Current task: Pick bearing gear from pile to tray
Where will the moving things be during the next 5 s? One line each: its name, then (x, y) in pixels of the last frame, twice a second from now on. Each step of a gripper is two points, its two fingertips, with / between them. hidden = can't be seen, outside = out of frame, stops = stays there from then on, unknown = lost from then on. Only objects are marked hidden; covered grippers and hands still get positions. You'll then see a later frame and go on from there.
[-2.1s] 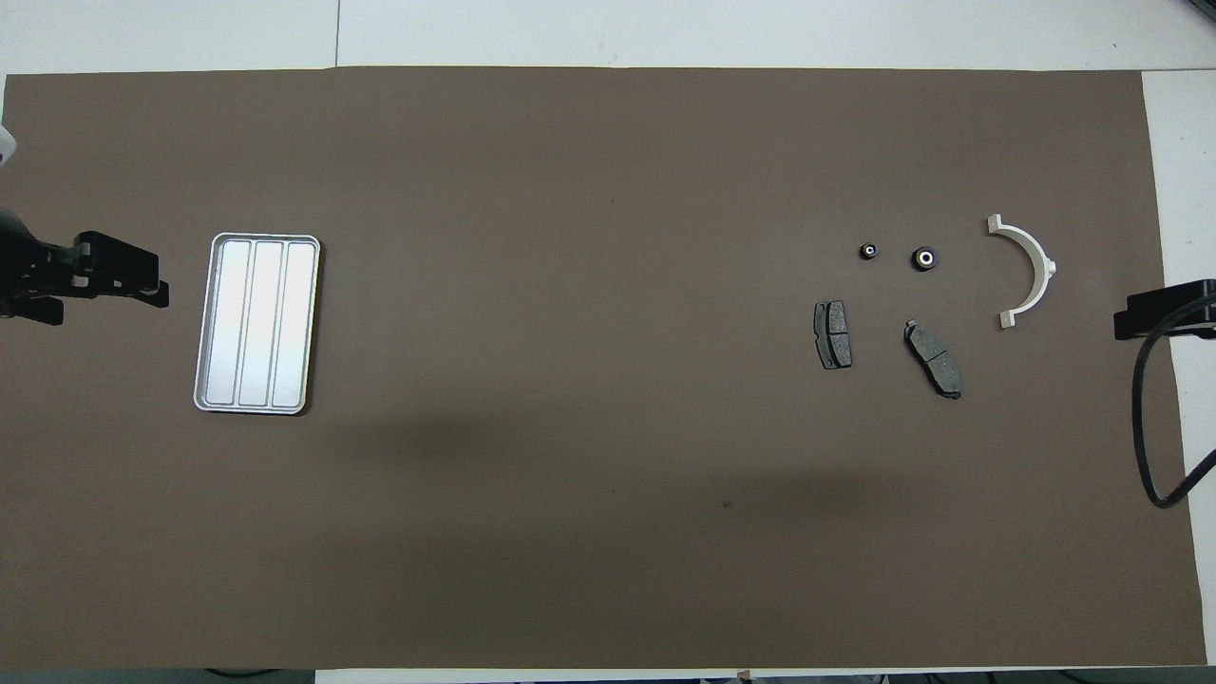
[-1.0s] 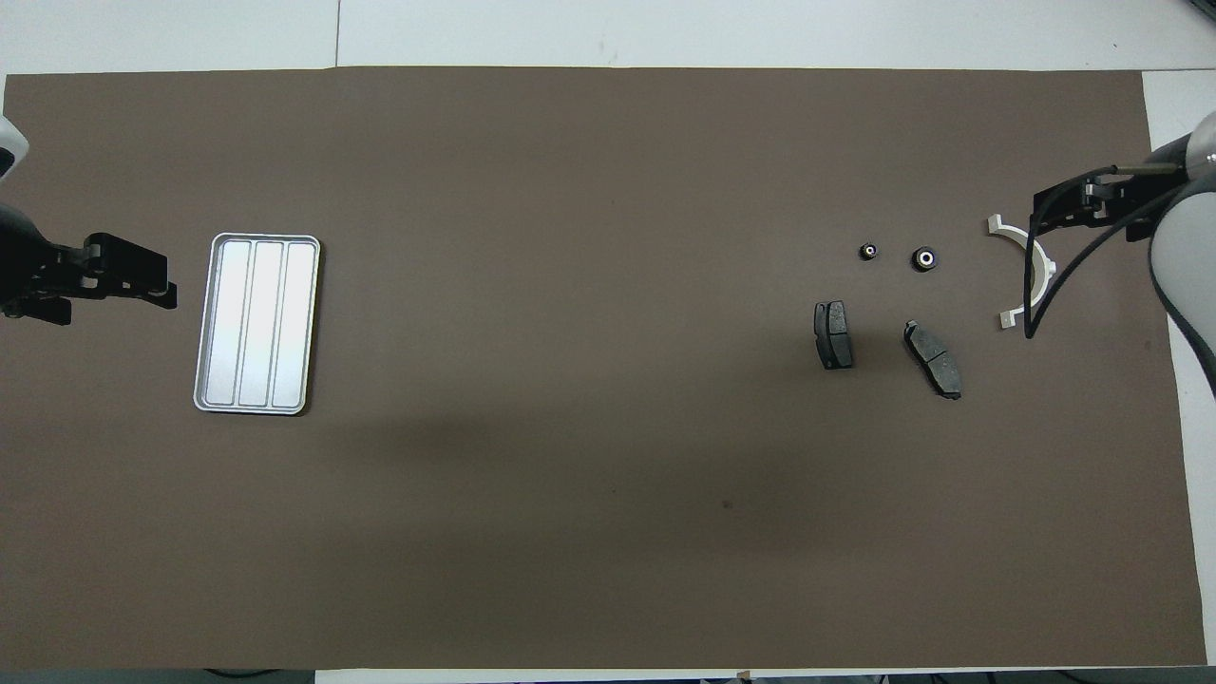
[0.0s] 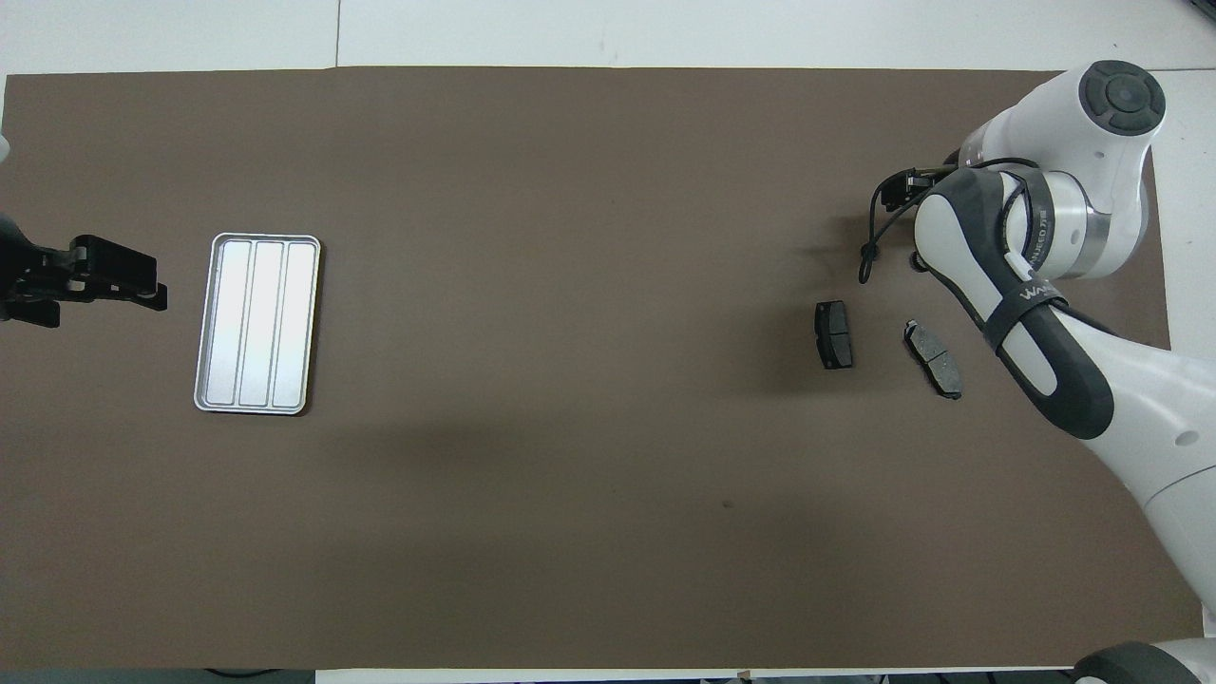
robot's left gripper: (148, 297)/(46, 314) (142, 300)/(40, 319) (135, 302)/(35, 325) (147, 309)/(49, 333) (156, 323)/(59, 348) (159, 321)/(63, 346) (168, 322)/(71, 345) (163, 321)/(67, 346) (162, 321)/(66, 346) (161, 317)/(65, 344) (163, 309)/(67, 336)
robot's right gripper: (956, 202)/(890, 201) (958, 215)/(891, 214) (971, 235)/(904, 235) (967, 251)/(906, 251) (964, 250)/(904, 250) (959, 251)/(900, 251) (946, 255)/(905, 256) (937, 256)/(913, 256) (952, 237)/(927, 237) (921, 220)/(892, 220) (769, 249)/(739, 252)

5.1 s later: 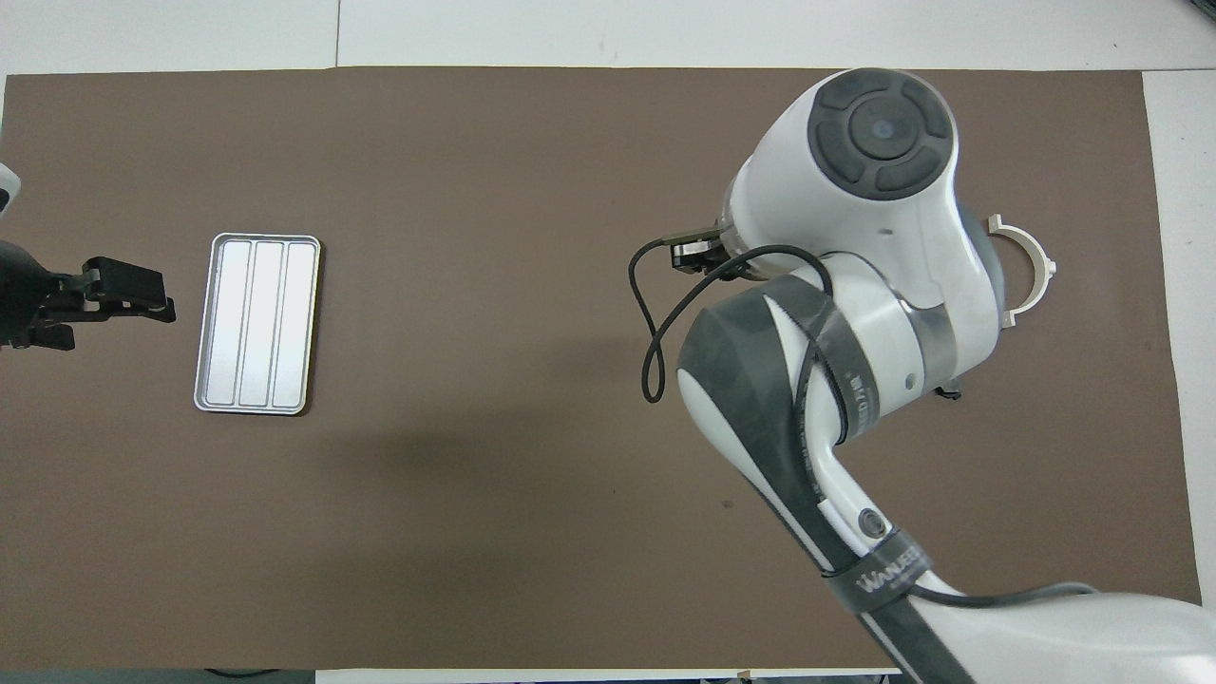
robot's left gripper: (162, 309)/(67, 336) (167, 312)/(73, 339) (171, 313)/(78, 340) (174, 318)/(81, 344) (174, 318)/(81, 344) (176, 319)/(84, 346) (177, 321)/(85, 348) (189, 316)/(98, 345) (329, 296)/(246, 325) (508, 291)/(437, 317) (561, 302)/(496, 327)
robot's right gripper: (745, 259)/(714, 263) (671, 311)/(641, 317) (665, 326)/(638, 332) (608, 362)/(582, 367) (586, 376)/(561, 381) (585, 374)/(561, 379) (596, 370)/(547, 381) (628, 340)/(565, 348) (820, 243)/(751, 245) (1005, 206)/(930, 210) (973, 208)/(911, 212)

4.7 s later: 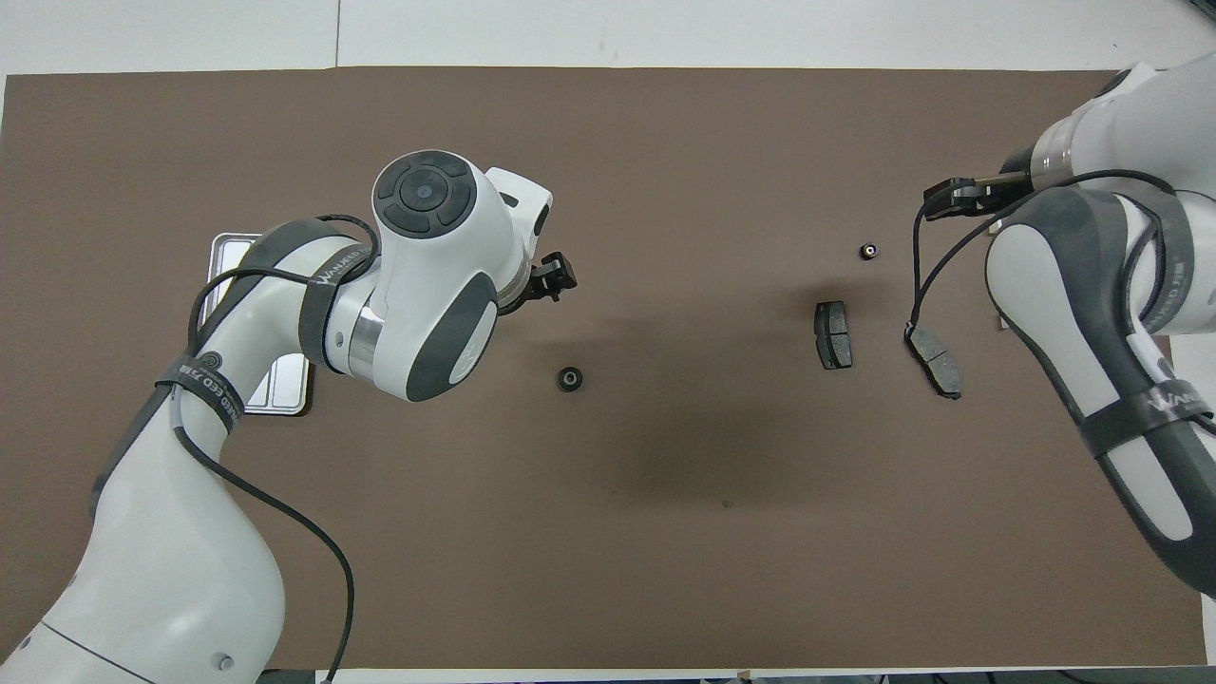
larger black bearing gear: (568, 378) (568, 378) (568, 378) (568, 378) hidden hidden hidden (456, 349) (324, 343) (276, 361) (261, 373)
robot's left gripper: (546, 291)/(478, 315) (574, 317)/(511, 342) (585, 336)/(524, 361) (593, 346)/(533, 372) (589, 358)/(537, 381) (578, 363)/(548, 376) (561, 359)/(540, 369) (457, 332)/(432, 344) (325, 330)/(298, 336) (269, 351)/(244, 354) (275, 363)/(250, 365)
robot's right gripper: (997, 207)/(932, 211) (953, 206)/(895, 210) (910, 211)/(854, 215) (896, 227)/(843, 231) (883, 248)/(832, 253) (880, 248)/(848, 251) (873, 248)/(857, 250) (875, 224)/(858, 226) (749, 228)/(728, 231) (606, 301)/(586, 306) (567, 341)/(549, 346)

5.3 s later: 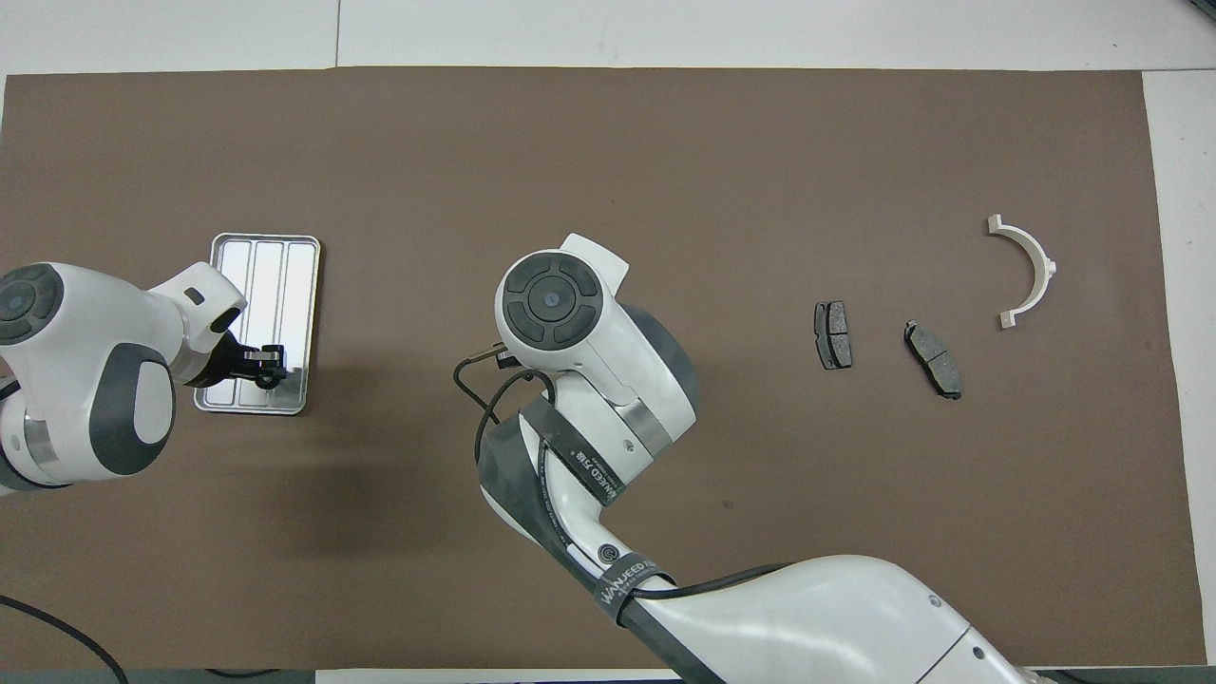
robot's left gripper: (277, 365)/(253, 367) (278, 364)/(254, 366) (281, 368)/(257, 369) (285, 364)/(250, 366) (273, 329)/(236, 334) (384, 319)/(348, 331) (506, 302)/(471, 320) (581, 319)/(549, 334) (570, 330)/(538, 344) (572, 338)/(543, 352) (572, 340)/(548, 352)
robot's right gripper: (571, 350)/(554, 355) (577, 352)/(560, 356) (578, 353)/(561, 358) (577, 352)/(561, 356) (587, 346)/(553, 354) (673, 262)/(614, 269) (930, 190)/(839, 206) outside/(1126, 272) outside/(1213, 324) outside/(1187, 356) outside/(1187, 356)

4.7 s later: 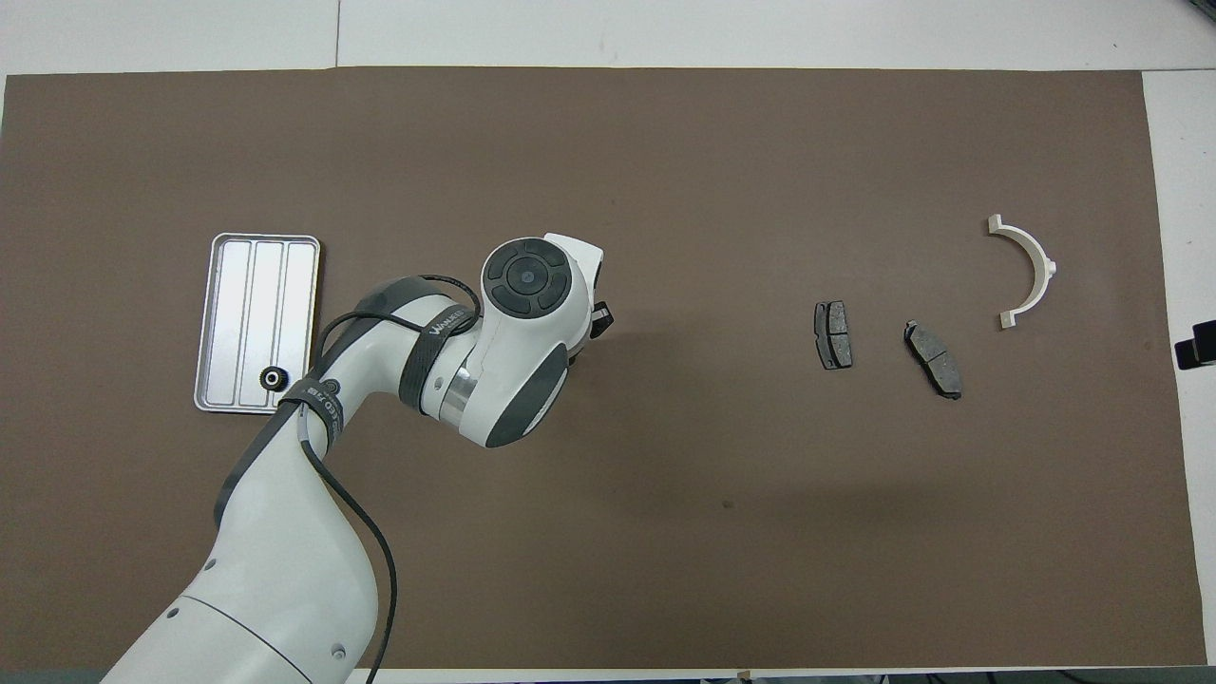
smaller black bearing gear: hidden hidden hidden hidden (291, 329) (253, 327) (240, 340) (243, 351) stops
robot's left gripper: (572, 338)/(548, 350) (572, 341)/(548, 354) (570, 347)/(555, 354) (490, 316)/(474, 324) (333, 314)/(314, 319) (246, 313)/(229, 316) (242, 333)/(225, 336) (246, 342)/(225, 346) (252, 327)/(183, 339) (147, 315)/(57, 330) (94, 302)/outside

